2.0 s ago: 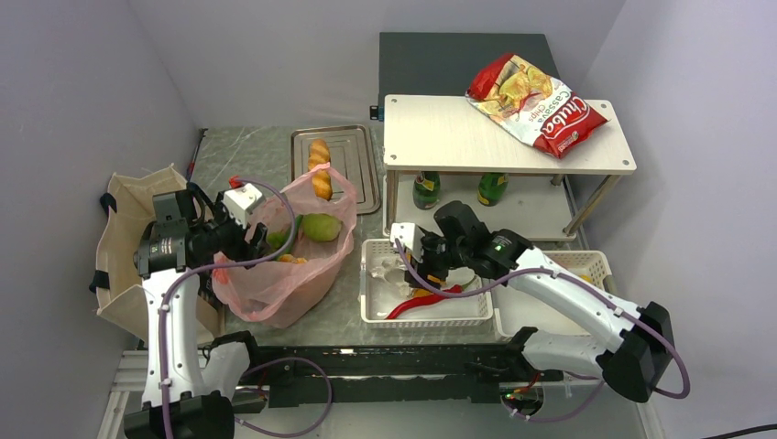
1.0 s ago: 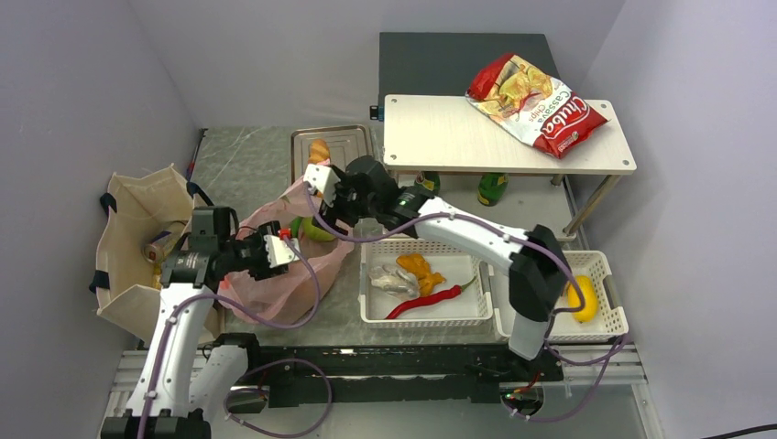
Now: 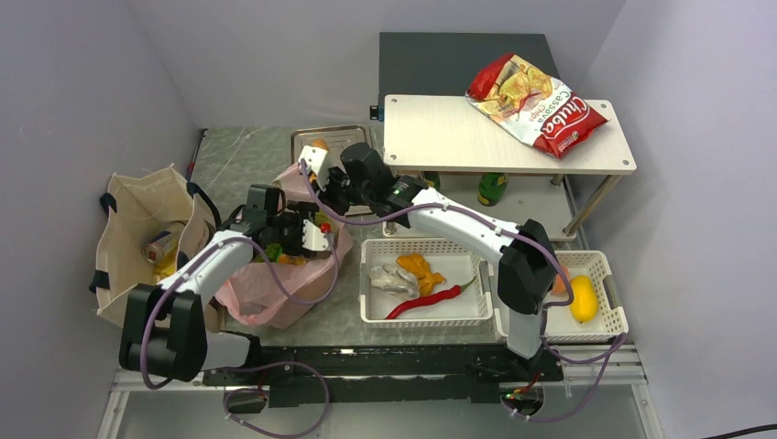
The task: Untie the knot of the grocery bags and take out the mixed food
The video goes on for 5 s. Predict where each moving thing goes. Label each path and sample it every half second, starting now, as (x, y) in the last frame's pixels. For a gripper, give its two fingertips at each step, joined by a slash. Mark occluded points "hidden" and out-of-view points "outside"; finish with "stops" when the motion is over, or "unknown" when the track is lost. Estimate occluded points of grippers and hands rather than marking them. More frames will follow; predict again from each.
green cabbage: (318, 227) (317, 225) (307, 225) (328, 242) (409, 275) (422, 276) (452, 267) (461, 264) stops
robot's left gripper: (314, 212)/(312, 241) (317, 218)/(315, 230) (305, 225)/(305, 227) (303, 239)/(303, 243) (402, 275)/(400, 280) (416, 278)/(413, 285) (414, 254)/(404, 286) (313, 243)/(314, 253) (279, 264)/(279, 276) (281, 319)/(278, 325) (286, 243)/(286, 253)

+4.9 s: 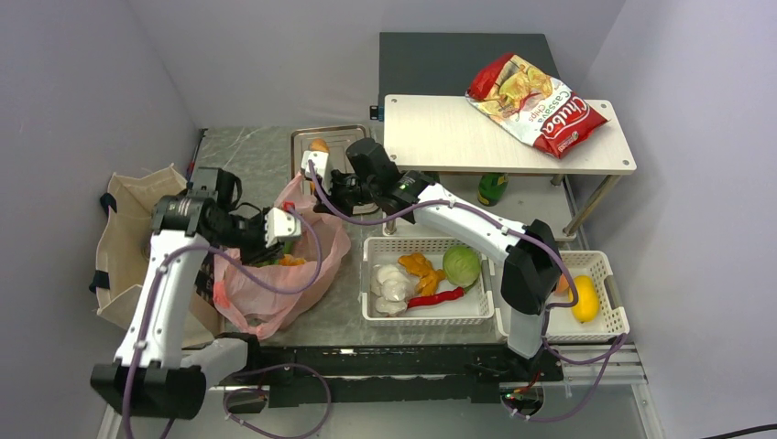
pink plastic bag: (283, 261) (285, 263) (286, 265) (286, 267) (285, 270) (280, 275) (278, 276) (279, 276) (279, 278) (288, 279) (288, 281)
round golden bread: (289, 264) (288, 270) (286, 273) (286, 269) (285, 265) (285, 277) (286, 277) (277, 280) (285, 256) (277, 250) (262, 183)
long green pepper: (285, 241) hidden hidden hidden (293, 249) (292, 251) hidden (284, 255) hidden hidden (303, 262)
green grapes: (270, 249) hidden hidden hidden (278, 245) hidden hidden (282, 247) hidden hidden (293, 266)
robot's left gripper: (285, 246)/(286, 257) (293, 249)/(292, 272) (304, 263)/(298, 289) (291, 262)/(291, 262) (289, 269)/(289, 269) (284, 262)/(285, 298) (284, 244)/(290, 275) (285, 281)/(285, 282) (288, 246)/(288, 247) (254, 238)/(255, 238) (243, 173)/(244, 174)
robot's right gripper: (314, 210)/(315, 209) (314, 210)/(315, 210) (315, 211)/(315, 210) (318, 219)/(318, 218) (323, 228)/(323, 227) (325, 230)/(325, 230) (326, 236)/(326, 235) (327, 238)/(327, 237) (327, 239)/(327, 238) (326, 238)/(327, 237) (333, 237)/(333, 236)

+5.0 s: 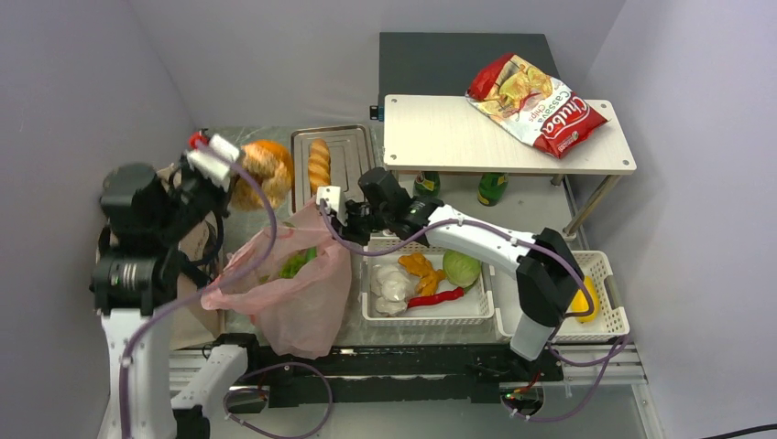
pink plastic bag: (288, 281) (295, 285) (300, 286) (298, 286) (294, 284) (292, 278) (286, 260) (279, 245) (279, 273) (276, 270) (274, 270)
round golden bread: (261, 175) (291, 134) (346, 135) (347, 144) stops
long green pepper: (303, 262) (310, 272) hidden hidden (307, 266) (300, 269) hidden hidden hidden (280, 259) (279, 259)
robot's left gripper: (243, 164)/(244, 165) (281, 129)/(281, 129) (336, 130)/(337, 131) (323, 130)/(348, 134) (241, 95)/(272, 120) (284, 276)/(292, 311) (263, 285)/(263, 285) (237, 271)/(237, 271) (236, 256)/(245, 292) (280, 275)/(280, 278) (245, 257)/(250, 275)
robot's right gripper: (333, 238)/(333, 237) (339, 253)/(339, 252) (342, 249)/(342, 248) (342, 247)/(342, 247) (339, 237)/(339, 237) (323, 225)/(323, 224) (307, 196)/(307, 196) (328, 213)/(328, 213) (337, 248)/(337, 247) (324, 224)/(324, 224) (324, 229)/(324, 228)

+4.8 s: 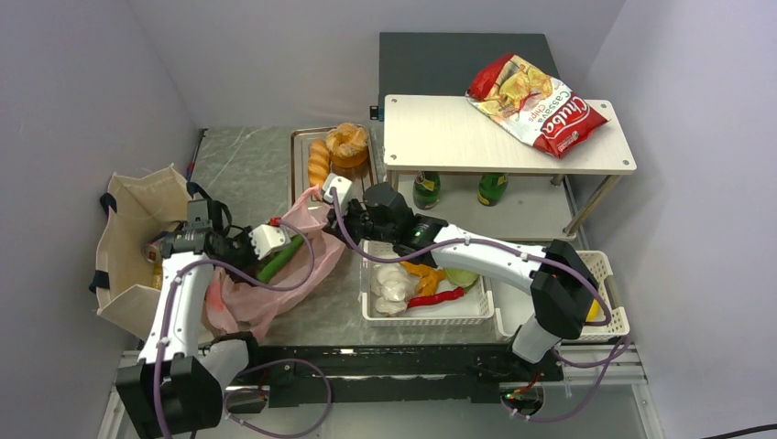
dark red apple: (246, 273) (244, 279) (255, 260) (267, 241) (283, 240) (300, 251) (332, 222) (352, 214) hidden hidden (527, 285)
long green pepper: (279, 260) (279, 257) (277, 264) (275, 270) (272, 275) hidden (272, 276) stops
robot's left gripper: (255, 260)/(258, 267) (239, 263)/(245, 294) (246, 243)/(252, 270) (273, 224)/(280, 254) (291, 227)/(296, 261) (311, 234)/(312, 273) (344, 198)/(349, 236) (358, 198)/(364, 236) (323, 192)/(337, 229) (313, 207)/(327, 240) (276, 223)/(285, 244)
robot's right gripper: (323, 229)/(324, 228) (322, 231)/(323, 230) (323, 234)/(323, 234) (321, 234)/(321, 234) (314, 237)/(323, 217) (338, 231)/(350, 193) (349, 234)/(364, 199) (340, 223)/(349, 205) (432, 239)/(451, 215) (509, 287)/(528, 264) (507, 275)/(532, 244)

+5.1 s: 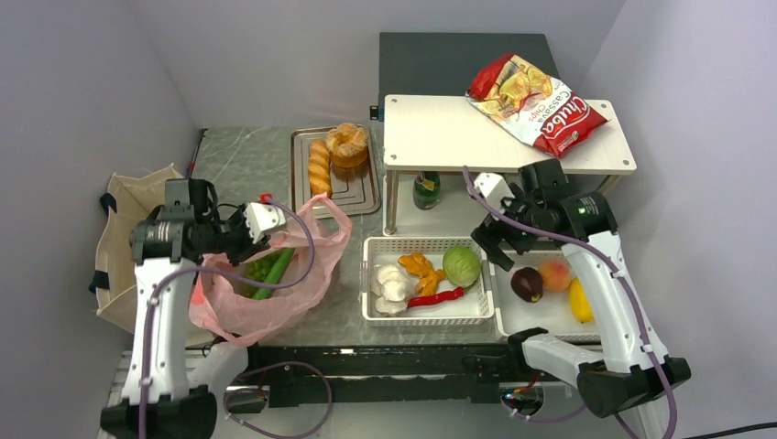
dark red apple: (527, 285) (541, 299) (545, 303) (549, 307) stops
robot's left gripper: (269, 239)/(271, 246) (263, 285)/(263, 300) (270, 282)/(269, 312) (263, 274)/(270, 298) (261, 263)/(270, 290) (264, 271)/(265, 273) (238, 254)/(240, 259) (248, 271)/(249, 276) (264, 260)/(271, 280) (290, 268)/(294, 283) (255, 271)/(255, 271)
robot's right gripper: (491, 260)/(514, 229) (408, 257)/(417, 226) (310, 243)/(317, 205) (299, 242)/(299, 241) (289, 218)/(289, 217) (295, 214)/(295, 213) (306, 217)/(306, 216) (317, 203)/(317, 202) (316, 217)/(316, 217) (317, 217)/(317, 216) (329, 212)/(329, 212)

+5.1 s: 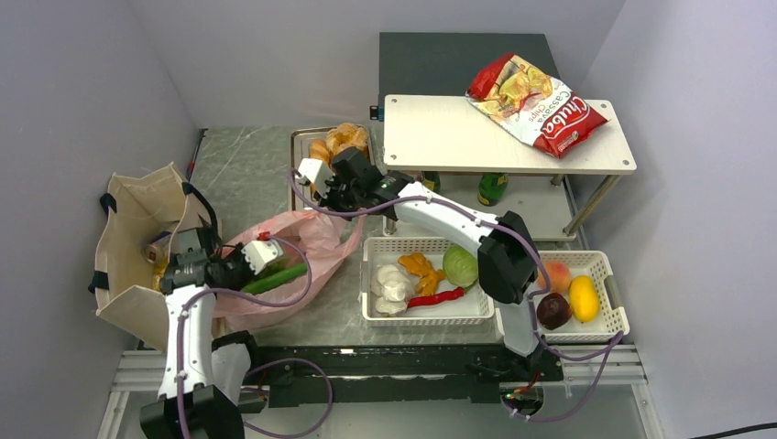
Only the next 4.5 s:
long green pepper: (273, 280) (265, 278) (257, 277) (277, 241) (273, 213) (278, 216) (320, 186) (400, 226) (447, 262) (425, 276)
robot's left gripper: (255, 272)/(256, 274) (290, 272)/(294, 285) (249, 263)/(252, 267) (271, 243)/(274, 249) (274, 214)/(278, 220) (288, 203)/(292, 208) (272, 197)/(295, 224) (270, 216)/(290, 238) (268, 224)/(287, 248) (267, 285)/(268, 293)
robot's right gripper: (330, 211)/(331, 210) (328, 216)/(329, 215) (340, 215)/(340, 214) (313, 211)/(325, 183) (308, 184)/(325, 154) (277, 183)/(285, 171) (327, 148)/(331, 142) (421, 181)/(425, 172) (424, 249)/(426, 241) (389, 254)/(393, 229)

